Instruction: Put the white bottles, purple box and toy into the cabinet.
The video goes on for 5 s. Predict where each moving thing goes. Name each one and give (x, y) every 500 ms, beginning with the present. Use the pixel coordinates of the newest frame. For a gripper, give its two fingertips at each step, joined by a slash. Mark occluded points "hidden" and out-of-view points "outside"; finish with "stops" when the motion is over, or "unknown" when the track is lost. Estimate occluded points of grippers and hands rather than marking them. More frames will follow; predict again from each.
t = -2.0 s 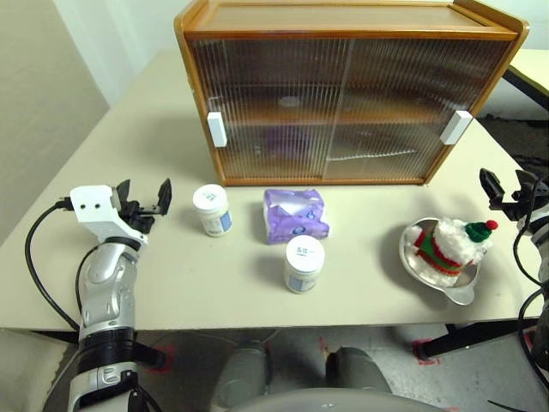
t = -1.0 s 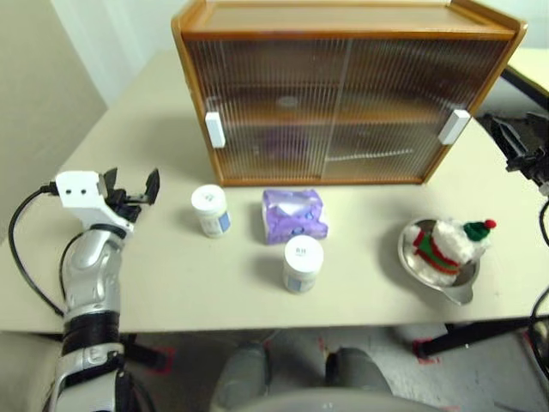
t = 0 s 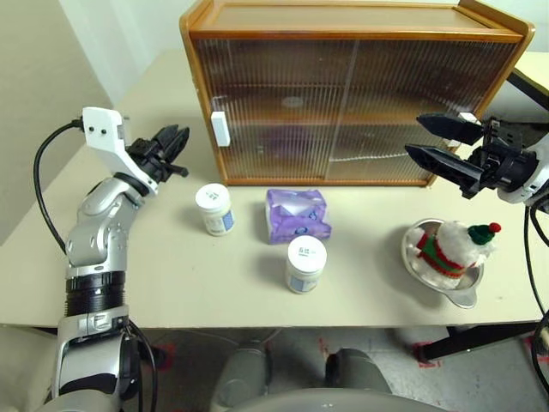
ribbed glass sliding door: (277, 108) (280, 108) (283, 107) (308, 108) (330, 108) (344, 107) (348, 106) (349, 106) (354, 106) (371, 106) (376, 106)
white bottle: (215, 209) (217, 209) (219, 208) (217, 208) (214, 210) (210, 211) (205, 213) stops
left gripper: (178, 124)/(189, 127) (199, 124)/(202, 125) (218, 124)/(221, 125) (240, 120)/(243, 122) (261, 117)/(264, 119) (284, 123)/(287, 125) (288, 120)/(292, 123) (275, 121)/(279, 124) (286, 122)/(289, 124) (302, 116)/(306, 119) (296, 112)/(302, 115)
right gripper: (404, 147)/(416, 118) (402, 147)/(415, 118) (402, 146)/(415, 118) (402, 144)/(416, 117) (403, 142)/(418, 115) (406, 140)/(421, 112) stops

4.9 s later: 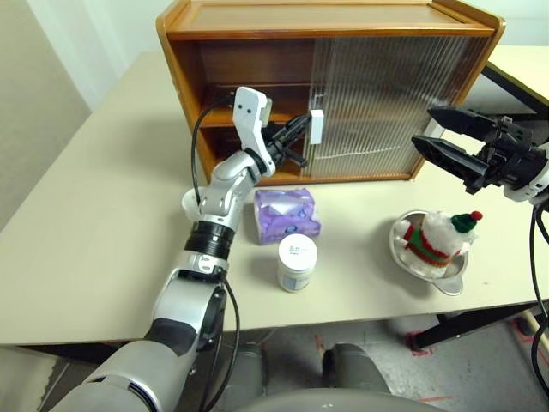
ribbed glass sliding door: (376, 106) (379, 106) (400, 108) (409, 110) (407, 109) (403, 108) (395, 107) stops
white bottle: (202, 212) (205, 211) (218, 206) (223, 205) (222, 206) (219, 207) (213, 208) (213, 209) (214, 207) (226, 183) (240, 161)
white bottle: (297, 263) (299, 262) (308, 262) (313, 265) (312, 265) (309, 265) (305, 266) stops
purple tissue pack: (286, 215) (289, 215) (300, 214) (305, 215) (304, 216) (302, 216) (297, 216) stops
left gripper: (308, 113)/(311, 116) (251, 105)/(266, 112) (201, 162)/(229, 176) (189, 190)/(219, 205) (196, 197)/(225, 213) (204, 199)/(232, 219) (205, 199)/(235, 218) (203, 201)/(234, 220) (206, 204)/(232, 219) (218, 180)/(243, 193) (232, 159)/(257, 170)
right gripper: (411, 138)/(427, 110) (399, 137)/(412, 111) (390, 134)/(400, 109) (387, 132)/(397, 107) (388, 132)/(399, 106) (390, 132)/(401, 105) (392, 133)/(403, 107) (392, 133)/(404, 107) (393, 133)/(405, 107) (393, 136)/(405, 109) (396, 136)/(409, 109)

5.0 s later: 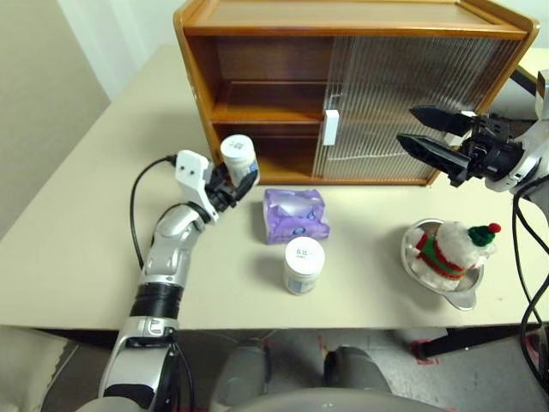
ribbed glass sliding door: (391, 107) (387, 106) (384, 106) (378, 105) (376, 104) (376, 104) (376, 104) (377, 105) (376, 105) (378, 105) (369, 103)
white bottle: (240, 161) (244, 157) (253, 147) (256, 148) (262, 146) (264, 147) (266, 148) (269, 149) (268, 149) (270, 149) (276, 148)
white bottle: (304, 266) (301, 265) (300, 265) (297, 263) (295, 264) (295, 263) (295, 263) (296, 262) (295, 262) (297, 261) (292, 262)
purple tissue pack: (295, 216) (293, 216) (291, 216) (288, 215) (286, 216) (285, 216) (285, 216) (287, 215) (286, 215) (288, 214) (284, 216)
left gripper: (232, 159)/(257, 170) (236, 157)/(262, 163) (244, 149)/(269, 153) (246, 150)/(269, 154) (252, 147)/(275, 150) (249, 150)/(277, 154) (245, 154)/(278, 158) (233, 150)/(268, 153) (237, 152)/(247, 153) (241, 150)/(245, 151) (256, 150)/(259, 151)

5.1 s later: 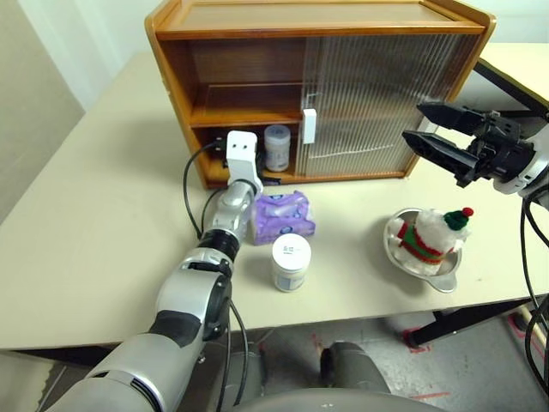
white bottle: (277, 148) (280, 147) (283, 147) (286, 147) stops
white bottle: (291, 263) (289, 263) (288, 263) (290, 262) (293, 262) (293, 262) (293, 262) (293, 262) (292, 261) (290, 259) (281, 235)
left gripper: (259, 150)/(262, 151) (262, 150)/(266, 151) (262, 148)/(265, 148) (253, 146)/(265, 153) (244, 144)/(266, 159) (251, 166)/(268, 194) (264, 203)/(274, 243) (278, 240)/(280, 292) (281, 240)/(284, 288) (284, 241)/(287, 286) (275, 222)/(284, 257)
right gripper: (402, 133)/(417, 106) (403, 134)/(417, 106) (403, 134)/(418, 106) (399, 132)/(412, 105) (395, 130)/(407, 104) (393, 129)/(405, 103) (393, 128)/(405, 101) (394, 127)/(405, 100) (396, 127)/(408, 99) stops

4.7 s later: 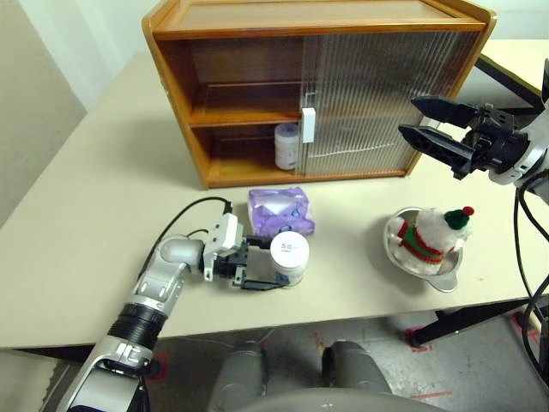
white bottle: (290, 259) (275, 218) (261, 177) (249, 159) (241, 154) (240, 146) (243, 144) stops
left gripper: (284, 243)/(289, 284) (269, 208)/(280, 239) (253, 173)/(271, 194) (241, 158)/(262, 172) (232, 155)/(255, 162) (230, 148)/(254, 152) (229, 145)/(256, 148) (228, 141)/(260, 144) (230, 139)/(264, 144) (245, 155)/(273, 174) (263, 186)/(279, 219)
right gripper: (398, 128)/(411, 100) (397, 128)/(409, 101) (395, 128)/(407, 102) (395, 128)/(407, 102) (395, 129)/(407, 103) (395, 128)/(407, 102) (395, 128)/(407, 102) (394, 127)/(406, 101) (391, 126)/(403, 100) stops

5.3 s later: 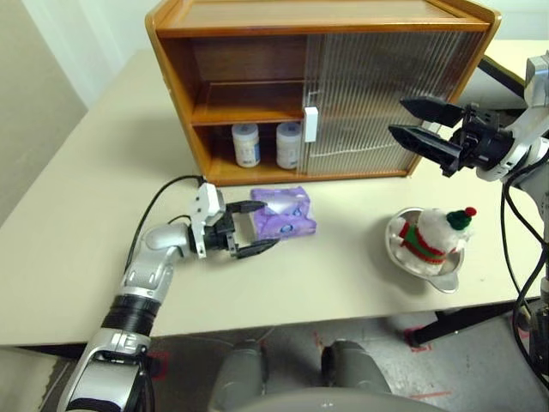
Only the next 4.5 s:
purple tissue pack: (282, 214) (281, 215) (276, 211) (279, 206) (280, 165) (252, 106) (244, 83) (243, 77) (241, 79) (240, 81)
left gripper: (267, 203)/(280, 239) (269, 213)/(279, 246) (269, 221)/(275, 233) (274, 221)/(278, 224) (274, 178)/(279, 181) (252, 114)/(258, 117) (253, 82)/(258, 82) (260, 82)/(266, 82) (248, 82)/(277, 89) (242, 83)/(281, 96)

